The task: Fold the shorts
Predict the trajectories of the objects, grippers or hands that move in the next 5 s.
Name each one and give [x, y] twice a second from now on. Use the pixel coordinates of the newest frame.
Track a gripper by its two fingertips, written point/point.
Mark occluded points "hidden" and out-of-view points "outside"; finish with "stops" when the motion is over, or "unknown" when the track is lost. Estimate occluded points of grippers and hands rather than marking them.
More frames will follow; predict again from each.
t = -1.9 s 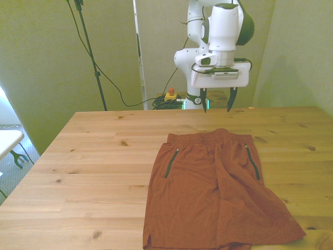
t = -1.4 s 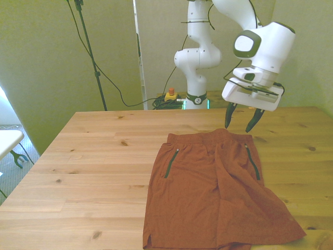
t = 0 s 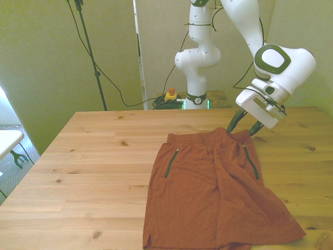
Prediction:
rust orange shorts: [214, 195] [214, 195] [214, 195] [214, 193] [213, 192] [206, 192] [203, 196] [205, 200] [207, 203] stops
gripper: [229, 131]/[242, 140] [232, 135]/[240, 139] [237, 138]/[240, 140] [234, 127]/[234, 127] [216, 119]/[216, 119] [185, 119]/[185, 119] [173, 134]/[176, 135] [163, 135]/[175, 140] [164, 127]/[184, 134] [172, 110]/[193, 118] [208, 107]/[229, 117]

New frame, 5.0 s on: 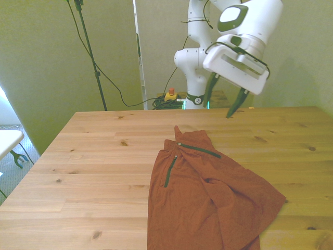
gripper: [208, 107]/[229, 117] [262, 157]/[276, 166] [267, 174]/[278, 181] [259, 180]/[270, 187] [262, 189]/[272, 197] [262, 198]/[273, 206] [264, 202]/[274, 208] [266, 206]/[271, 210] [268, 208]/[269, 209] [271, 205]/[271, 205] [265, 184]/[265, 184]

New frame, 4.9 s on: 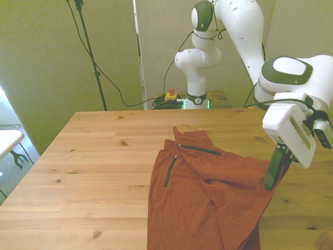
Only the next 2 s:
rust orange shorts: [207, 200] [199, 202] [198, 204] stops
gripper: [272, 189]/[272, 189] [202, 181]/[202, 181] [170, 216]/[170, 216] [168, 215]/[178, 216] [161, 189]/[190, 193]

